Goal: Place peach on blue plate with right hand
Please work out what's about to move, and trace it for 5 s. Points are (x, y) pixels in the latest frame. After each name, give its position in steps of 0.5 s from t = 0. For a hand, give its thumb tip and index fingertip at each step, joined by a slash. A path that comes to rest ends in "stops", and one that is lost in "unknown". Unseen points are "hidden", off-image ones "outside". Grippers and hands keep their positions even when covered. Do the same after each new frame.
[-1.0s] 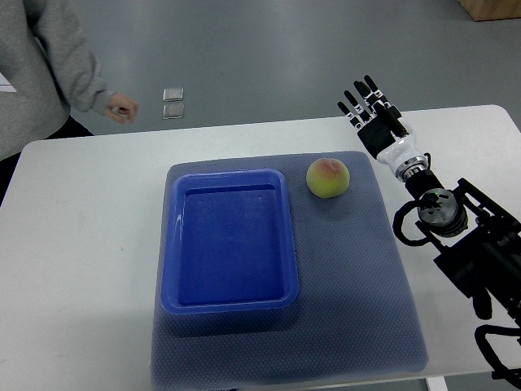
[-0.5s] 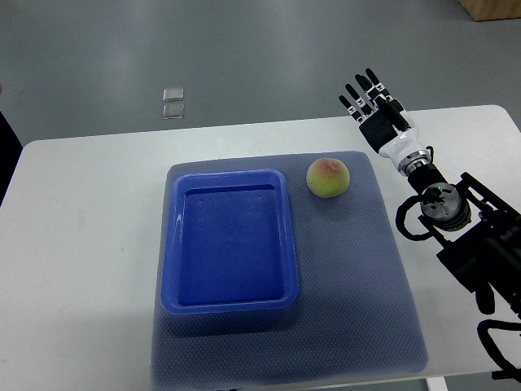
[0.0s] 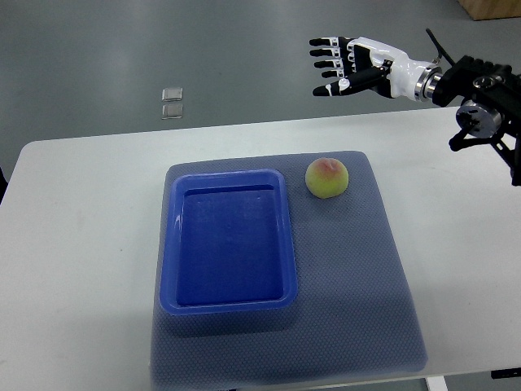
yellow-red peach: (327, 178) (327, 178) (327, 178) (327, 178) (326, 160) (299, 97) (215, 142) (237, 191) (238, 225) (234, 231) (234, 232)
right robot hand: (315, 92)/(311, 42) (329, 134)/(305, 93) (337, 173)/(301, 139) (330, 192)/(300, 160) (327, 179)/(304, 154) (307, 119)/(271, 94) (224, 164)/(187, 140) (240, 211)/(211, 186) (243, 241)/(213, 216) (254, 220)/(216, 186) (297, 105)/(275, 70)

